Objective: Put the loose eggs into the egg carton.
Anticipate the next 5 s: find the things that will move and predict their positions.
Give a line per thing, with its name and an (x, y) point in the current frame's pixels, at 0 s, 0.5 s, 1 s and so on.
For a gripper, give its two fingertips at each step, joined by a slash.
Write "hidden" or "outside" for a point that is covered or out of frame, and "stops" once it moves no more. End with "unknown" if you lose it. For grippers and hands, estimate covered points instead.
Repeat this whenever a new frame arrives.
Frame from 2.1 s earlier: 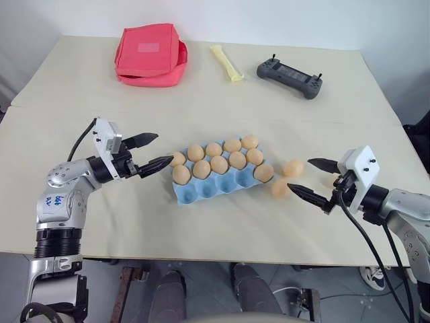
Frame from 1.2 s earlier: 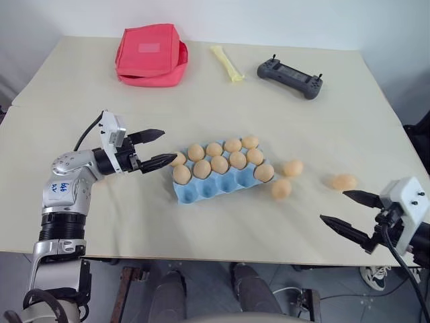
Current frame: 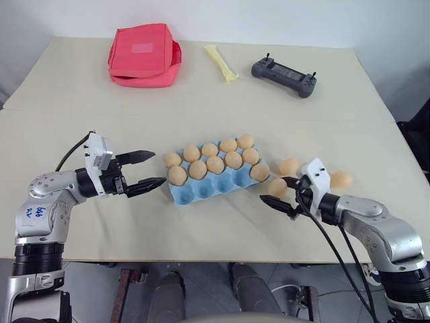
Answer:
brown egg: (277, 188) (274, 182) (249, 166) (242, 175) (244, 177) (247, 177) (245, 175) (245, 176) (244, 175) stops
brown egg: (340, 180) (341, 180) hidden hidden hidden (345, 184) (341, 182) (342, 182) (338, 174) (301, 147) (232, 174)
left gripper: (156, 154)/(167, 179) (155, 152)/(167, 177) (156, 148)/(167, 174) (156, 147)/(168, 172) (159, 146)/(170, 171) (161, 147)/(171, 172) (161, 147)/(171, 172) (160, 147)/(171, 172) (158, 151)/(169, 176) (154, 157)/(165, 181) (148, 163)/(160, 188)
right gripper: (279, 178)/(259, 196) (279, 172)/(261, 186) (250, 154)/(234, 171) (240, 155)/(226, 177) (269, 151)/(252, 177) (339, 183)/(318, 204) (352, 181)/(329, 200) (357, 164)/(331, 174) (340, 166)/(318, 173) (303, 137)/(284, 149) (237, 162)/(224, 178)

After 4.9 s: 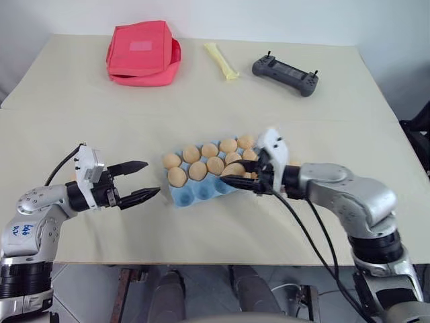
brown egg: (233, 173) (228, 177) (223, 180) (220, 181) (220, 180) (222, 181) (220, 180) (219, 180) hidden hidden (216, 180)
brown egg: (290, 168) (289, 168) (288, 168) (288, 167) (287, 166) (290, 167) (286, 158) (267, 140) (208, 170) (197, 185) (198, 186)
left gripper: (148, 164)/(161, 188) (147, 160)/(160, 185) (146, 157)/(159, 181) (148, 156)/(160, 181) (145, 159)/(159, 184) (135, 162)/(151, 187) (134, 160)/(150, 185) (137, 159)/(153, 184) (136, 162)/(153, 186) (137, 161)/(154, 185) (126, 156)/(147, 178)
right gripper: (232, 162)/(219, 178) (258, 161)/(243, 179) (283, 160)/(268, 180) (311, 159)/(293, 179) (314, 159)/(296, 176) (289, 153)/(273, 167) (280, 149)/(268, 161) (258, 130)/(246, 147) (200, 160)/(192, 179) (190, 159)/(179, 187) (214, 145)/(204, 176)

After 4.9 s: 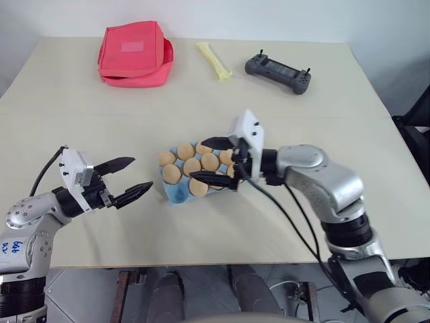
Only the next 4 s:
brown egg: hidden (79, 182) (78, 182) (76, 182) (85, 180) (139, 167) (174, 175) (179, 181) (179, 182)
left gripper: (135, 159)/(153, 182) (90, 147)/(124, 161) (79, 160)/(111, 168) (69, 174)/(99, 174) (74, 178)/(100, 177) (130, 163)/(150, 169) (167, 169)/(184, 181) (178, 168)/(192, 189) (157, 149)/(173, 171)
right gripper: (201, 143)/(189, 174) (264, 157)/(263, 184) (264, 155)/(262, 182) (263, 153)/(262, 181) (264, 153)/(263, 180) (269, 152)/(266, 179) (275, 154)/(269, 181) (280, 155)/(272, 182) (282, 152)/(273, 178)

